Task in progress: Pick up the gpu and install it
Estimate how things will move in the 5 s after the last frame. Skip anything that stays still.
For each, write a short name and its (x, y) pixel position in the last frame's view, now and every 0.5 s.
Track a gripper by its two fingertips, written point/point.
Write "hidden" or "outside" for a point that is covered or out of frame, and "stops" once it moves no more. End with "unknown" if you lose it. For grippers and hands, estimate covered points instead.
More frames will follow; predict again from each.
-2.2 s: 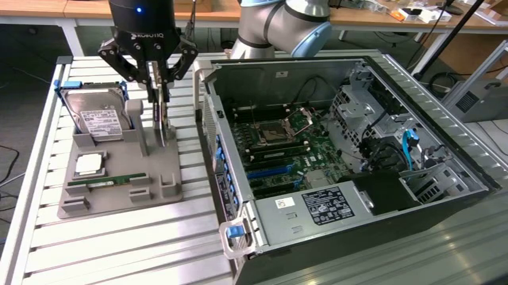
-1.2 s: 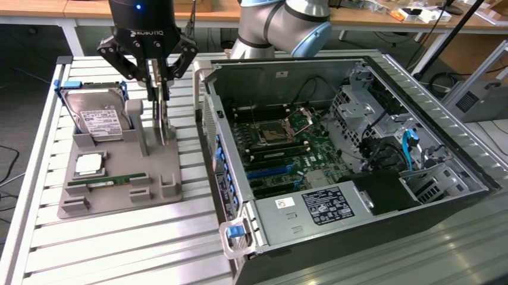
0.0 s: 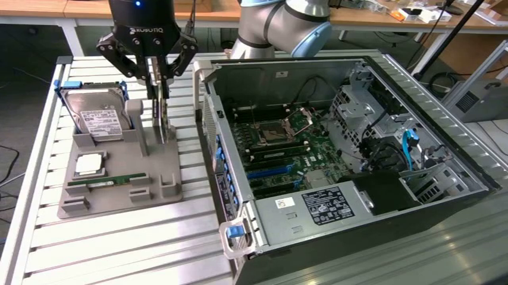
graphics card: (159, 98) (159, 98) (159, 97) (159, 96) (158, 94) (158, 93) (158, 91) (158, 90) stops
gripper: (164, 93)/(153, 94) (164, 93)/(153, 93) (164, 92)/(153, 92) (164, 91)/(153, 92) (164, 90)/(153, 91) (164, 89)/(153, 90) (163, 86)/(152, 86) (163, 83)/(151, 84) stops

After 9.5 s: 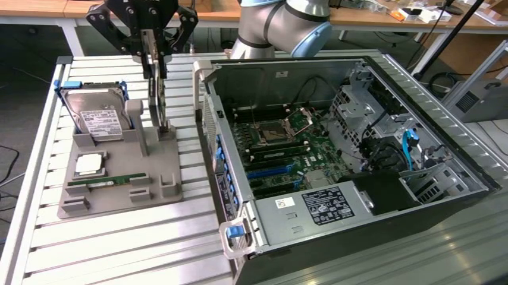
graphics card: (156, 79) (156, 78) (155, 77) (155, 76) (155, 75) (155, 74) (155, 73) (154, 71) stops
gripper: (161, 74)/(150, 74) (161, 72)/(149, 73) (161, 71)/(149, 72) (161, 70)/(149, 71) (161, 69)/(149, 70) (161, 68)/(149, 69) (161, 67)/(148, 67) (160, 66)/(148, 67) stops

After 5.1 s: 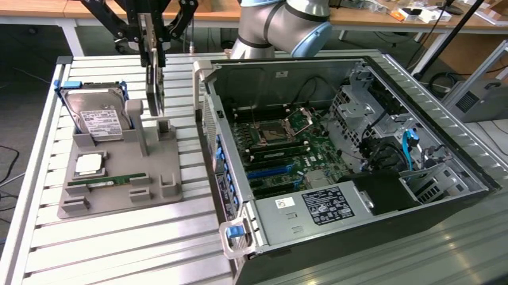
graphics card: (153, 67) (154, 67) (155, 67) (156, 67) (157, 68) (158, 68) (160, 68) (161, 68) (162, 68) stops
gripper: (160, 62)/(148, 63) (160, 62)/(148, 62) (161, 62)/(149, 62) (162, 62)/(150, 63) (163, 63)/(151, 63) (164, 63)/(152, 63) (165, 63)/(153, 63) (166, 63)/(154, 63) (167, 63)/(155, 63) stops

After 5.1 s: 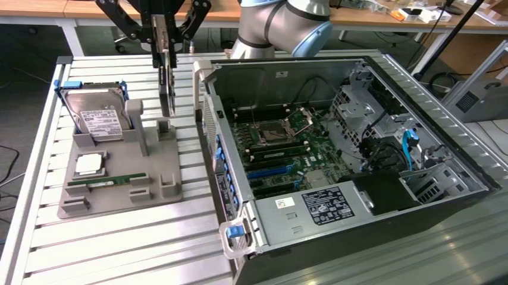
graphics card: (165, 68) (167, 68) (168, 68) (169, 68) (170, 68) (171, 68) (173, 68) (174, 68) stops
gripper: (171, 63)/(159, 63) (172, 63)/(160, 63) (174, 63)/(162, 63) (175, 63)/(163, 63) (176, 63)/(164, 63) (177, 63)/(166, 63) (179, 63)/(167, 63) (180, 63)/(168, 63) stops

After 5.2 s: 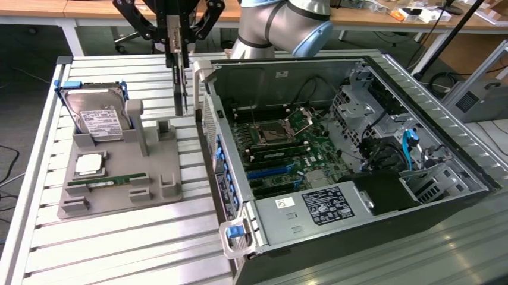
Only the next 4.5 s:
graphics card: (178, 67) (180, 67) (181, 67) (183, 67) (183, 67) (185, 67) (187, 67) stops
gripper: (183, 63)/(172, 63) (185, 63)/(173, 63) (186, 63)/(174, 63) (187, 63)/(175, 63) (188, 63)/(176, 63) (190, 63)/(178, 63) (191, 63)/(179, 63) stops

